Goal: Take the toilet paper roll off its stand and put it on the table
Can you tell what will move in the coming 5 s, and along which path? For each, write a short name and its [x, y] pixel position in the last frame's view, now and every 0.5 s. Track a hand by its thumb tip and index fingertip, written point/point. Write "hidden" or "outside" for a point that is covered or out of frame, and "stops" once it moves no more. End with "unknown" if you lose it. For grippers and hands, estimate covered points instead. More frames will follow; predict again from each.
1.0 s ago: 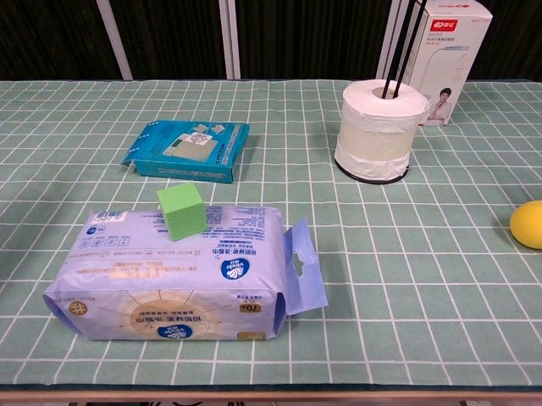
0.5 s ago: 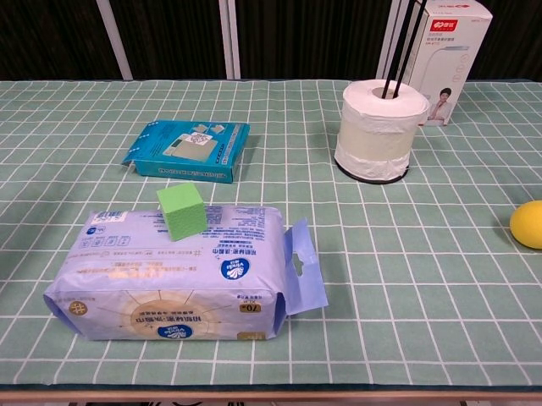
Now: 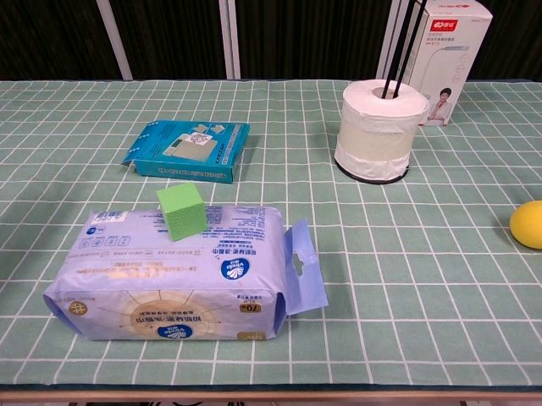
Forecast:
white toilet paper roll: [379, 130] [379, 130] [379, 130] [379, 130] [379, 130] [367, 129] [372, 110] [389, 68] [425, 2] hidden hidden
black wire roll stand: [384, 101] [384, 101] [384, 101] [384, 101] [384, 101] [373, 101] [375, 95] [379, 93] [385, 88] stops
yellow ball: [535, 224] [535, 224] [525, 221] [504, 216] [496, 218] [509, 224] [517, 235] [525, 243] stops
black five-fingered robot hand: outside outside [442, 150]/[463, 97] [414, 145]/[438, 98] [374, 140]/[401, 99] [357, 138]/[379, 98] [361, 113]/[387, 82] [369, 89]/[398, 56] outside outside outside

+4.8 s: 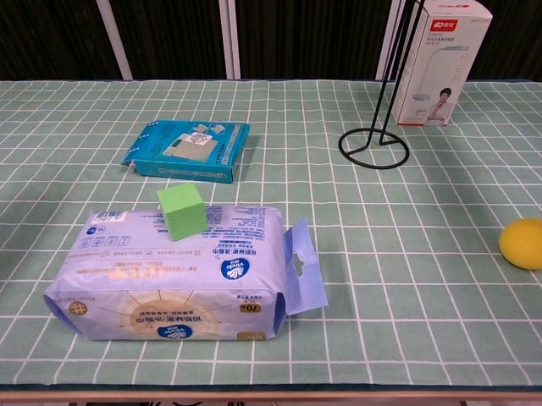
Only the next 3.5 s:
white toilet paper roll: hidden [534, 44] [470, 113] [416, 144] [398, 172] [396, 189] [404, 194] [406, 195]
black five-fingered robot hand: outside outside [478, 119]/[500, 76] [419, 158]/[436, 107] [402, 186]/[417, 133] [412, 192]/[412, 137] [430, 184]/[415, 128] outside

